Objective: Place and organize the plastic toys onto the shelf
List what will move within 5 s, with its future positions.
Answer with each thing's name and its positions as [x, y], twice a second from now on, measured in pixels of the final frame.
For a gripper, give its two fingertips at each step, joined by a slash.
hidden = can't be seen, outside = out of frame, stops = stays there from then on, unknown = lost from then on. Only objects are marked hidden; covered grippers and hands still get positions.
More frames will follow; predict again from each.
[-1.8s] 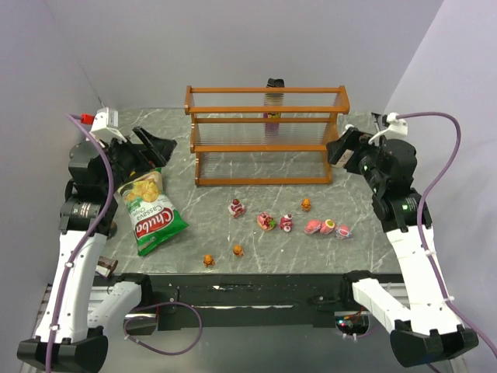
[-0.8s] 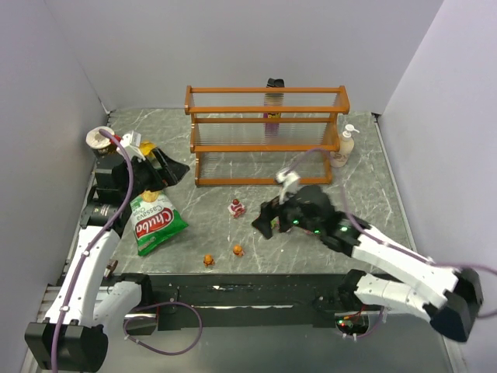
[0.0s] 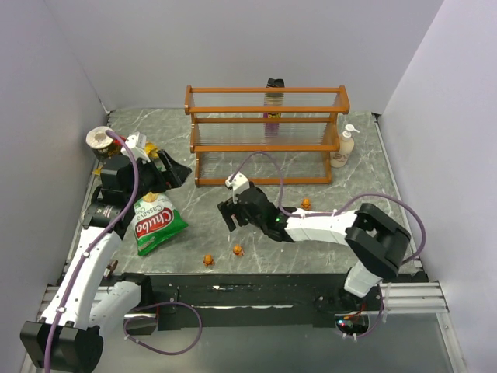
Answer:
robot's left gripper: [168, 174]/[190, 169] [169, 174]/[190, 169] [169, 174]/[190, 169] [169, 174]/[190, 169] [169, 174]/[191, 170] [170, 174]/[192, 170] [173, 175]/[195, 172] [176, 176]/[198, 173] [178, 176]/[199, 175] [181, 177]/[202, 176] [182, 178]/[202, 177]
robot's right gripper: [224, 216]/[242, 202] [229, 206]/[243, 198] [230, 204]/[238, 200] [240, 196]/[248, 193] [284, 181]/[293, 180] [298, 171]/[308, 172] [296, 165]/[306, 167] [293, 162]/[301, 165] [289, 161]/[297, 165] [291, 162]/[299, 167] [286, 161]/[295, 164]

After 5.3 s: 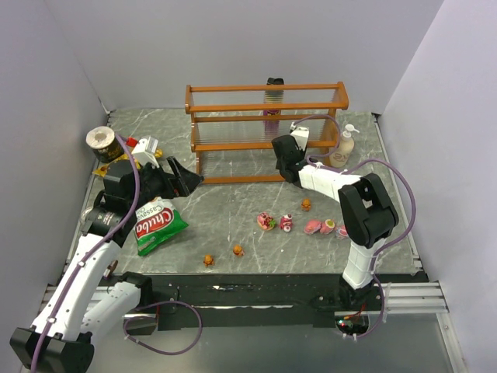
robot's left gripper: [182, 178]/[203, 177] [182, 178]/[203, 177] [183, 178]/[203, 177] [184, 177]/[204, 176] [185, 178]/[204, 177] [185, 179]/[205, 178] [185, 179]/[205, 178] [186, 181]/[205, 179] [190, 184]/[208, 181] stops
robot's right gripper: [285, 162]/[294, 163] [283, 163]/[293, 164] [281, 165]/[291, 166] [286, 168]/[295, 173] [288, 168]/[295, 176] [287, 164]/[293, 173] [286, 164]/[291, 171] stops

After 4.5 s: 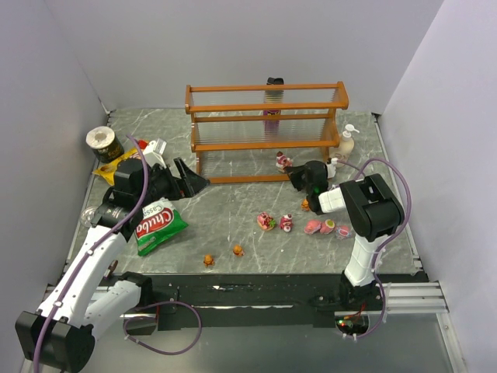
robot's left gripper: [191, 183]/[209, 181] [191, 184]/[209, 182] [191, 184]/[209, 182] [191, 184]/[209, 182] [191, 184]/[209, 182] [191, 184]/[209, 182] [191, 184]/[209, 182] [208, 191]/[226, 189] [249, 184]/[256, 181] [266, 164]/[266, 164] [265, 173]/[265, 172]
robot's right gripper: [287, 170]/[287, 170] [288, 169]/[289, 171] [290, 168]/[291, 171] [290, 166]/[296, 173] [282, 160]/[294, 171] [278, 157]/[291, 167] [275, 158]/[285, 169] [280, 160]/[290, 172] [308, 173]/[308, 174] [297, 168]/[297, 168] [303, 161]/[303, 161]

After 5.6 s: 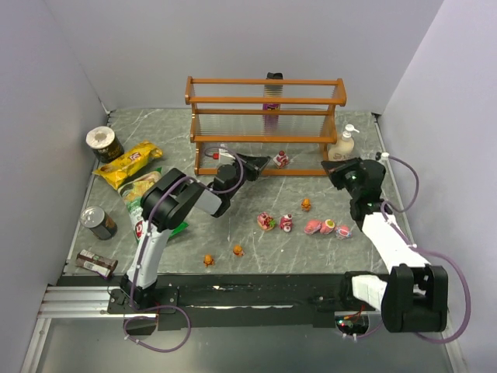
pink and white cake slice toy: [281, 159] [281, 159] [281, 159] [283, 160] [288, 161] [294, 163] stops
robot's left gripper: [270, 158]/[270, 158] [272, 154]/[272, 154] [277, 148]/[277, 148] [279, 152]/[279, 152] [285, 151]/[285, 151] [296, 151]/[296, 150] [297, 153]/[297, 151] [290, 158]/[291, 153] [276, 172]/[279, 167] [255, 162]/[263, 152] [235, 154]/[243, 142]
robot's right gripper: [323, 162]/[323, 162] [334, 169]/[334, 169] [335, 180]/[335, 180] [336, 183]/[336, 183] [339, 183]/[339, 183] [339, 184]/[339, 184] [339, 186]/[339, 186] [338, 188]/[339, 190] [336, 186]/[340, 194] [331, 182]/[337, 193] [331, 182]/[337, 193]

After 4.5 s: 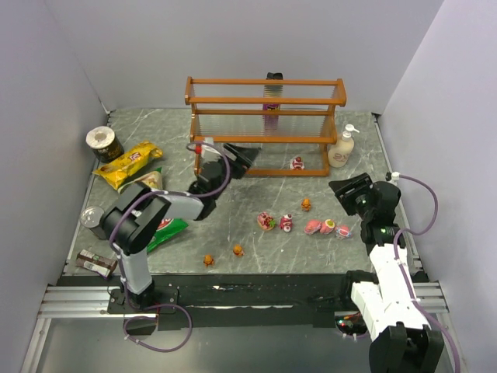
wooden tiered shelf: [264, 126] [264, 126] [264, 126] [264, 126] [263, 128] [264, 133] [267, 136] [272, 138] stops
pink and white cake slice toy: [297, 163] [297, 163] [297, 163] [297, 163] [297, 166] [298, 170] [301, 174] [306, 176] stops
pink and white bear toy: [286, 223] [286, 223] [286, 223] [286, 223] [286, 223] [286, 223] [286, 223] [286, 223] [286, 223] [280, 235] [274, 237]
robot's left gripper: [252, 159]/[260, 149] [235, 153]/[243, 141] [234, 140]/[238, 132] [235, 137]/[237, 132] [235, 142]/[238, 137] [235, 148]/[237, 142] [242, 153]/[245, 147] [244, 154]/[246, 148] [245, 162]/[252, 147] [246, 175]/[254, 161] [237, 183]/[251, 173]
robot's right gripper: [331, 182]/[337, 193] [331, 182]/[337, 193] [331, 183]/[338, 193] [331, 185]/[338, 195] [318, 193]/[326, 201] [292, 208]/[304, 211] [284, 214]/[297, 215] [283, 213]/[297, 215] [283, 215]/[291, 216] [287, 211]/[287, 211] [277, 214]/[292, 214]

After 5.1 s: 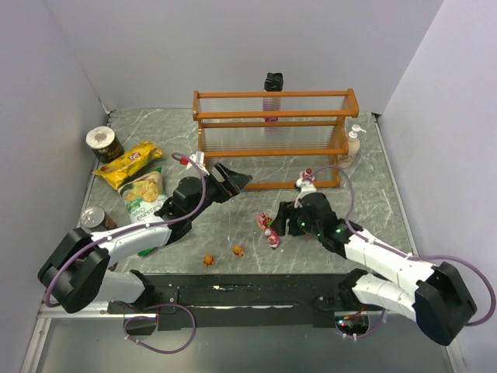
pink and white bear toy: [273, 238] [271, 236] [269, 234] [264, 231] [257, 231] [253, 230] [254, 228] [256, 224] [259, 213] [247, 178] [237, 152]
robot's left gripper: [236, 184]/[251, 177] [235, 189]/[252, 187] [238, 197]/[254, 197] [247, 215]/[259, 215] [252, 224]/[261, 225] [252, 227]/[263, 224] [254, 226]/[262, 224] [257, 223]/[262, 221] [253, 209]/[260, 207] [238, 174]/[244, 173] [229, 148]/[234, 150]
robot's right gripper: [271, 226]/[287, 223] [266, 244]/[280, 240] [267, 243]/[275, 239] [263, 238]/[268, 231] [254, 237]/[259, 227] [256, 236]/[261, 226] [257, 233]/[262, 224] [258, 233]/[264, 223] [256, 228]/[274, 210] [271, 181]/[287, 184] [255, 155]/[261, 164]

